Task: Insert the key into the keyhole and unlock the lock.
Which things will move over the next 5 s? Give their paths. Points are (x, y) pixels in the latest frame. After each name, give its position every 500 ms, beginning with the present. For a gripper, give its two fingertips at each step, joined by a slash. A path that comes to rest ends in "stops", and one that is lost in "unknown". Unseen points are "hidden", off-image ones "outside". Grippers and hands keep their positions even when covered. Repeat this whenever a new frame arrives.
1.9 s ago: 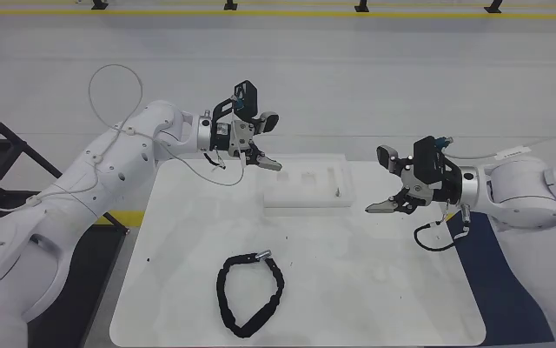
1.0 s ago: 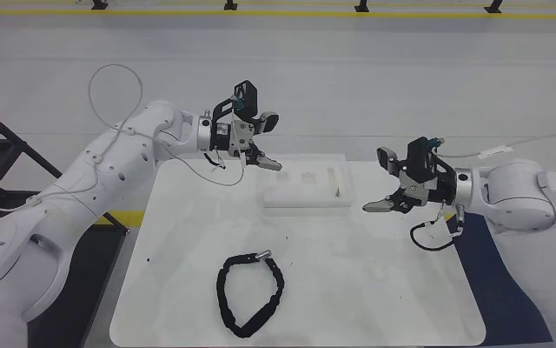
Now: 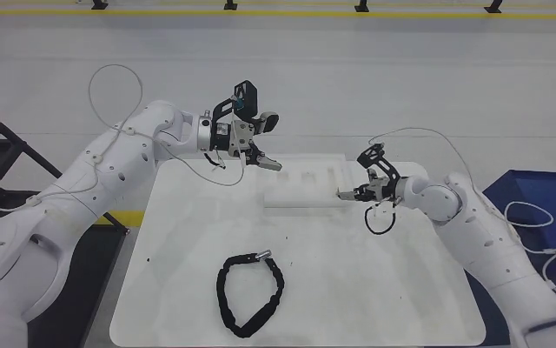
small silver key: (338, 192) hidden hidden hidden hidden hidden hidden hidden (337, 191) (333, 182) (334, 175)
robot's right gripper: (338, 199)/(365, 178) (329, 197)/(360, 185) (320, 196)/(353, 187) (318, 196)/(353, 186) (318, 196)/(352, 186) (314, 201)/(347, 189) (323, 200)/(341, 193) (332, 196)/(343, 193) (337, 189)/(337, 189) (331, 179)/(331, 179) (327, 173)/(328, 173)

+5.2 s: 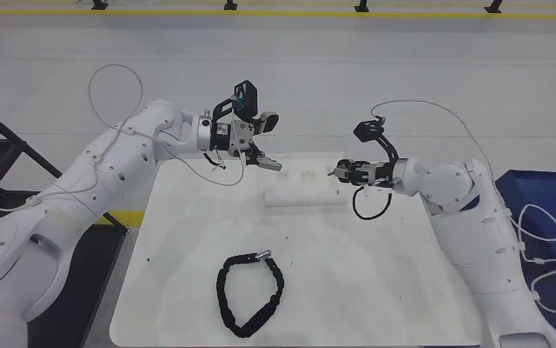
small silver key: (336, 173) (351, 162) (354, 157) stops
robot's left gripper: (277, 118)/(281, 169) (277, 118)/(281, 169) (276, 118)/(280, 169) (261, 153)/(266, 195) (262, 200)/(261, 246) (253, 226)/(250, 272) (250, 228)/(245, 274) (255, 231)/(253, 278) (262, 234)/(257, 282) (265, 242)/(261, 275) (272, 246)/(272, 247)
robot's right gripper: (333, 173)/(334, 172) (352, 160)/(352, 160) stops

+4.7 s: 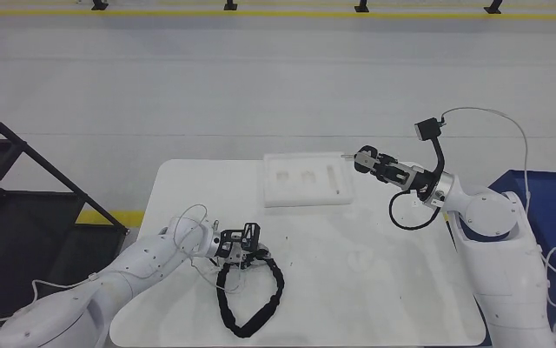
small silver key: (354, 157) (354, 157) (356, 174) (360, 189) (364, 193) (366, 198) (369, 206) (368, 211) (369, 211) (367, 213) (365, 215)
black chain lock: (250, 293) (260, 281) (289, 258) (318, 234) (329, 226) (327, 228) (330, 224) (340, 229) (340, 231) stops
robot's left gripper: (267, 252)/(266, 264) (280, 241)/(280, 242) (315, 224)/(315, 225) (339, 211)/(339, 213) (347, 205)/(347, 206) (343, 209)/(343, 210) (351, 196)/(351, 197) (359, 204)/(359, 206) (358, 208)/(358, 210) (357, 212)/(357, 214) (357, 214)/(357, 216)
robot's right gripper: (353, 156)/(353, 156) (353, 156)/(353, 156) (348, 173)/(348, 173) (362, 192)/(362, 192) (363, 192)/(363, 192) (365, 198)/(365, 198) (373, 202)/(373, 202) (367, 211)/(368, 211) (368, 210)/(368, 210) (366, 212)/(367, 212) (366, 214)/(367, 214)

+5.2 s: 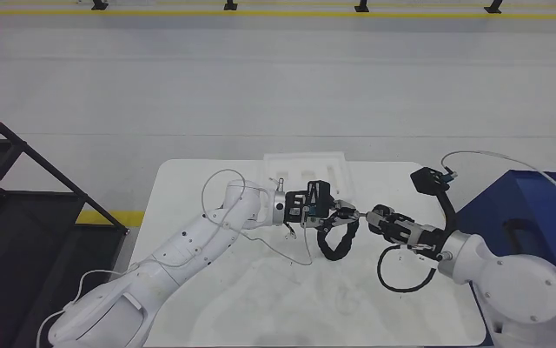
small silver key: (365, 215) (360, 213) (354, 211) (360, 214) (350, 217) (348, 222) (346, 225) (346, 226) (346, 224) (342, 222) (330, 235)
black chain lock: (338, 234) (335, 233) (332, 232) (330, 236) (321, 239) (318, 242) (317, 244) (318, 244) (318, 243) (320, 243) (308, 246)
robot's left gripper: (357, 213)/(357, 215) (359, 215)/(359, 216) (349, 209)/(349, 211) (351, 214)/(351, 216) (339, 219)/(338, 221) (335, 225)/(334, 227) (334, 230)/(334, 232) (335, 231)/(335, 232) (336, 227)/(336, 229) (334, 224)/(333, 225) (311, 236)/(310, 237)
robot's right gripper: (365, 216)/(366, 216) (353, 222)/(354, 222) (344, 224)/(373, 214) (342, 251)/(364, 215) (343, 266)/(361, 217) (346, 278)/(353, 208) (342, 250)/(345, 220) (340, 230)/(340, 228) (343, 225)/(343, 224) (339, 225)/(347, 215) (337, 246)/(361, 204)

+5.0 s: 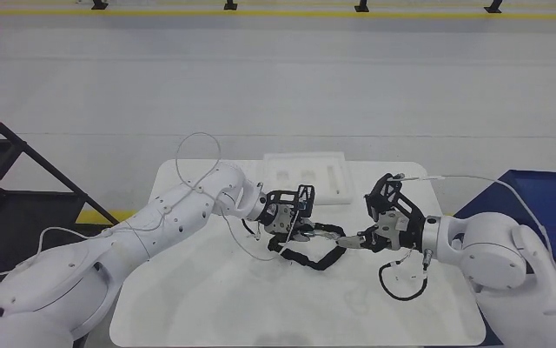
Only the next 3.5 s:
small silver key: (330, 235) (313, 239) (309, 231) stops
robot's left gripper: (311, 236)/(310, 237) (298, 241)/(298, 242) (293, 189)/(298, 232) (278, 142)/(286, 193) (273, 136)/(277, 188) stops
robot's right gripper: (337, 246)/(361, 204) (332, 252)/(355, 210) (334, 253)/(353, 210) (333, 226)/(345, 179) (328, 187)/(337, 140) stops

